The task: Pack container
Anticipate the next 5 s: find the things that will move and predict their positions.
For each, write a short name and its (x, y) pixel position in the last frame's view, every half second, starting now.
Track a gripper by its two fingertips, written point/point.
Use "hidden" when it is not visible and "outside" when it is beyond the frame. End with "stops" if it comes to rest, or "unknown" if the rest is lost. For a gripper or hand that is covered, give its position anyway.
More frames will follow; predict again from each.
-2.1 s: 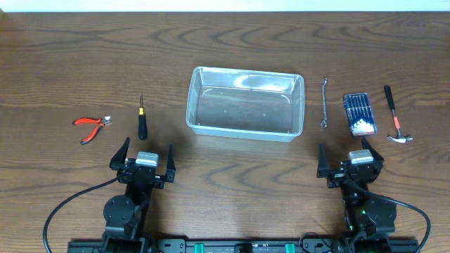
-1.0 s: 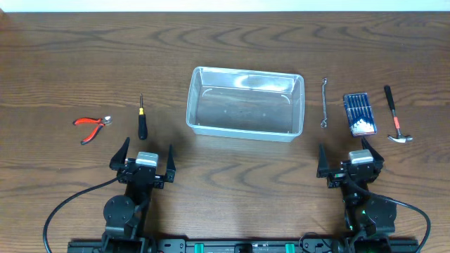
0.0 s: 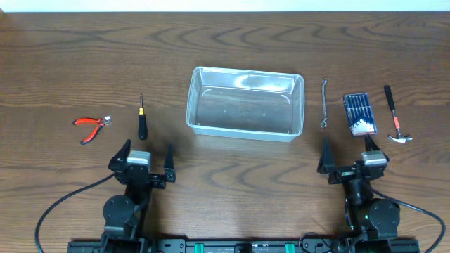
blue precision screwdriver set: (360, 114) (360, 114) (360, 114) (360, 114) (360, 114) (359, 114) (357, 115) (356, 115) (355, 115) (353, 88) (294, 75)
robot's left gripper: (132, 141)/(169, 145) (122, 115)/(163, 117) (128, 122)/(168, 124) stops
robot's right gripper: (325, 138)/(363, 135) (339, 106)/(379, 106) (343, 83)/(385, 89) (341, 82)/(380, 87) (352, 102)/(387, 100) (345, 112)/(376, 108) (343, 117)/(366, 114) (343, 116)/(365, 114) (344, 116)/(365, 114) (348, 92)/(371, 90) (274, 63)/(294, 50)

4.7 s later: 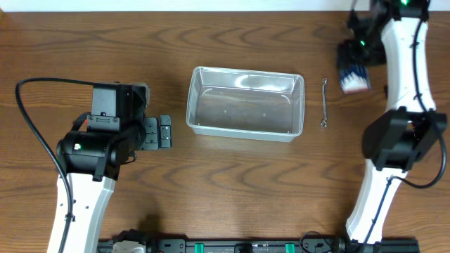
blue precision screwdriver set: (352, 70) (255, 79) (253, 101) (252, 114) (252, 115) (252, 115) (252, 115) (250, 115) (248, 116) stops
robot's right gripper: (335, 65)/(359, 62) (245, 89)/(257, 70) (244, 114)/(251, 96) (247, 123)/(254, 106) (243, 115)/(256, 91) (272, 47)/(308, 34) (330, 68)/(367, 73) (309, 88)/(343, 88) (302, 105)/(333, 105) (308, 100)/(338, 101) (308, 101)/(335, 102)

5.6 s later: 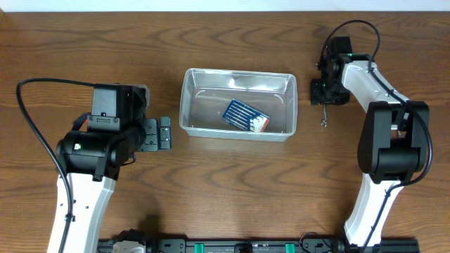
small silver wrench: (324, 103) (322, 103) (321, 103) (318, 52) (256, 93) (247, 93) (243, 98) stops
robot's right gripper: (314, 102)/(328, 102) (318, 102)/(324, 102) (321, 102)/(321, 102) (312, 42)/(312, 42) (252, 93)/(252, 93) (242, 102)/(242, 102) (246, 103)/(250, 89) (261, 79)/(276, 60) (399, 88)/(440, 88) (393, 116)/(428, 121) (394, 113)/(425, 117)

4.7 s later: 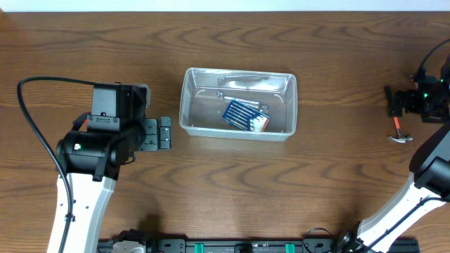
small black-handled claw hammer: (395, 116) (395, 116) (395, 116) (395, 116) (395, 116) (395, 116) (394, 116) (349, 81) (289, 47) (246, 86) (252, 93)
robot's right gripper: (392, 115)/(425, 120) (387, 123)/(418, 126) (383, 132)/(414, 134) (389, 128)/(403, 129) (391, 128)/(401, 128) (393, 128)/(399, 128) (395, 128)/(397, 128) (376, 111)/(377, 111) (282, 62)/(282, 61) (258, 96)/(259, 96) (261, 110)/(271, 86)

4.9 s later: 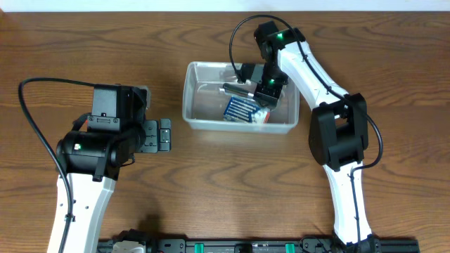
black and yellow screwdriver: hidden hidden hidden (142, 118) (142, 118) (142, 118) (142, 118) (142, 118) (143, 113) (146, 99) hidden
robot's left gripper: (127, 128)/(167, 131) (131, 127)/(163, 129) (106, 104)/(145, 101) (129, 132)/(159, 127) (130, 131)/(160, 126) (132, 122)/(152, 119) (138, 123)/(146, 121) (139, 123)/(145, 122) (142, 123)/(144, 122) (148, 96)/(150, 96) (224, 58)/(225, 61)
robot's right gripper: (262, 109)/(269, 88) (258, 90)/(268, 57) (359, 34)/(405, 18) (384, 46)/(430, 41) stops

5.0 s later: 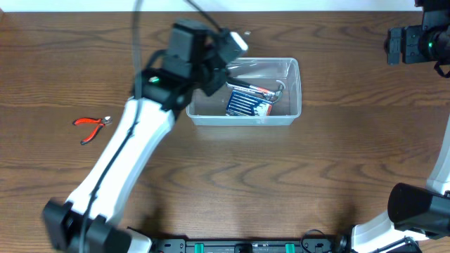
robot's left gripper: (224, 58)/(225, 61) (231, 97)/(232, 99) (219, 97)/(230, 116) (193, 44)/(220, 71) (45, 100)/(79, 75) (85, 115)/(89, 82) (90, 130)/(91, 99) (80, 127)/(79, 96) (78, 126)/(77, 101) (91, 141)/(91, 118) (91, 141)/(92, 119)
robot's right gripper: (386, 45)/(432, 40) (387, 46)/(434, 42) (397, 47)/(445, 44) (398, 47)/(446, 44) (396, 47)/(443, 44) (392, 59)/(439, 57) (392, 68)/(439, 67) (391, 73)/(437, 72) (391, 74)/(437, 73) stops

